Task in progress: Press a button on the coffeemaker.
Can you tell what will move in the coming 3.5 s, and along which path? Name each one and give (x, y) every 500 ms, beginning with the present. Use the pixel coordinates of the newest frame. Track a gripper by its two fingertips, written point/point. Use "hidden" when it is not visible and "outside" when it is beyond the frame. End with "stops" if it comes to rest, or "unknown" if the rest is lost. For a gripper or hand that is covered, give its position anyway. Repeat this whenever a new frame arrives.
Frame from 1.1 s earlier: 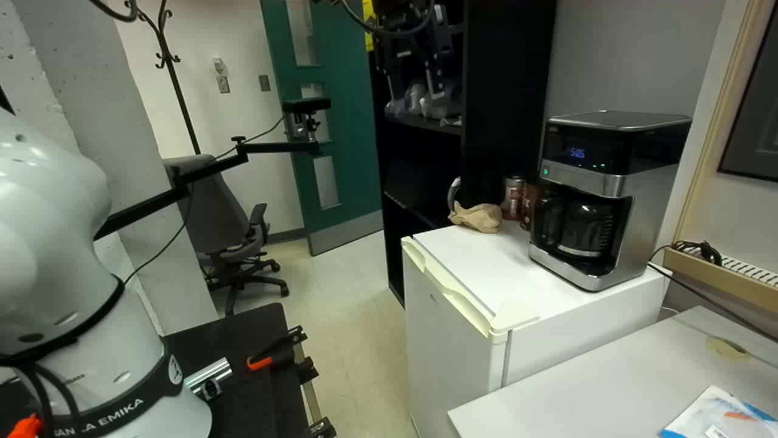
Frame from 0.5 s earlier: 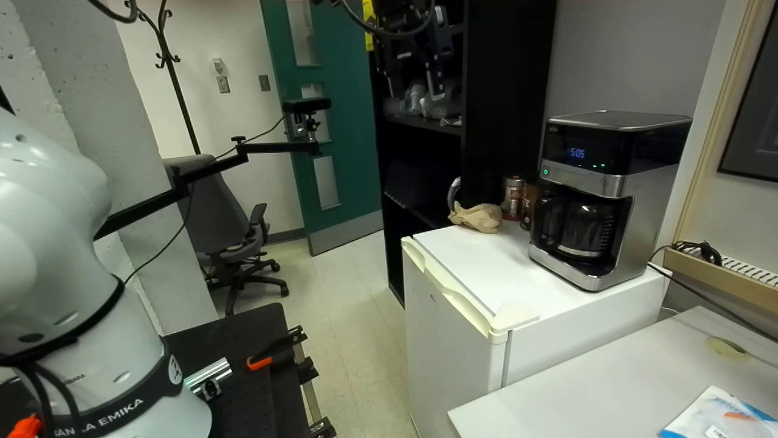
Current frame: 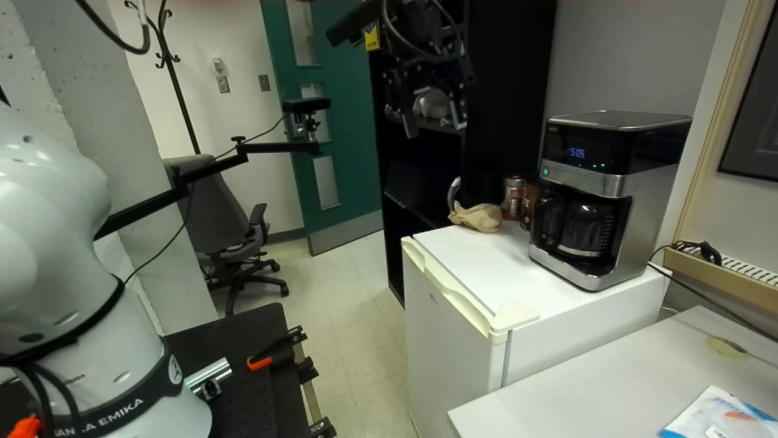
gripper: (463, 127)/(419, 136) (491, 166)/(459, 177) (508, 176)/(507, 177) (539, 161)/(538, 161) (563, 164)/(562, 164) (583, 172)/(582, 172) (595, 178)/(594, 178) (599, 180)/(599, 180)

